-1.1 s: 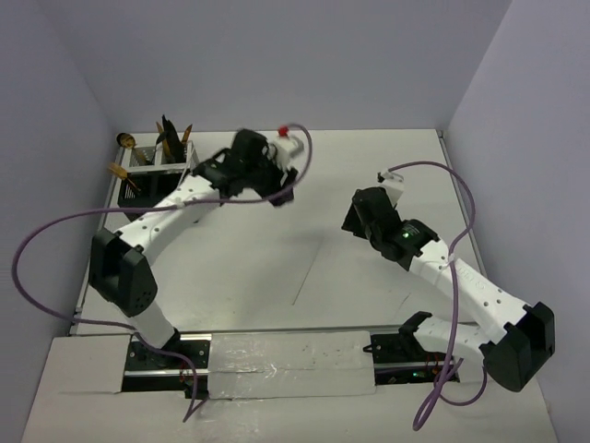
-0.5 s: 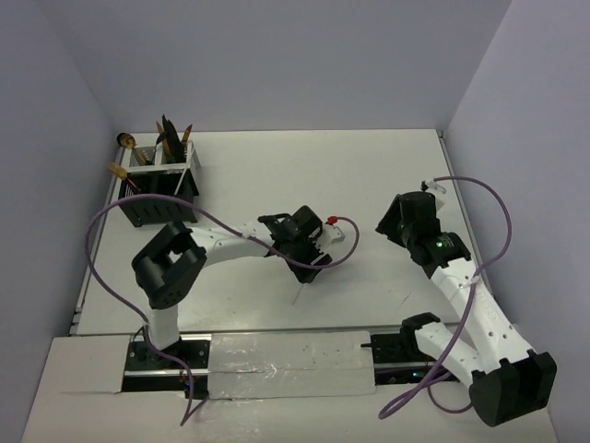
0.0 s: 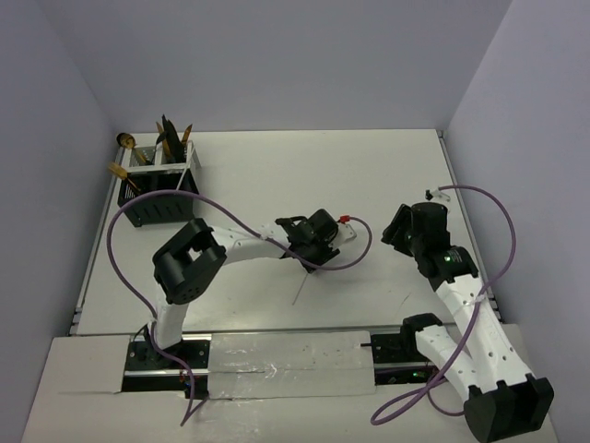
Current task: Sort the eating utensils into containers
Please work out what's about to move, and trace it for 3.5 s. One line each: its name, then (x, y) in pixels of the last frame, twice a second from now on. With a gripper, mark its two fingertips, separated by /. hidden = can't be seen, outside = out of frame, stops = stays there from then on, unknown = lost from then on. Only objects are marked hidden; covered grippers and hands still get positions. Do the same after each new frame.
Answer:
thin white chopstick: (308, 270) (302, 270) (232, 175) (174, 130) (181, 166) (183, 174) stops
robot's left gripper: (311, 260)/(317, 269) (313, 264)/(313, 264) (255, 147)/(255, 147) (174, 121)/(174, 121) (181, 145)/(181, 145) (173, 156)/(189, 165) (153, 131)/(182, 145) (141, 204)/(174, 212)
robot's right gripper: (385, 231)/(403, 240) (388, 231)/(406, 239) (387, 228)/(405, 236) (384, 215)/(402, 223) (391, 215)/(409, 224) (392, 213)/(410, 222) (383, 212)/(401, 220) (375, 210)/(394, 217)

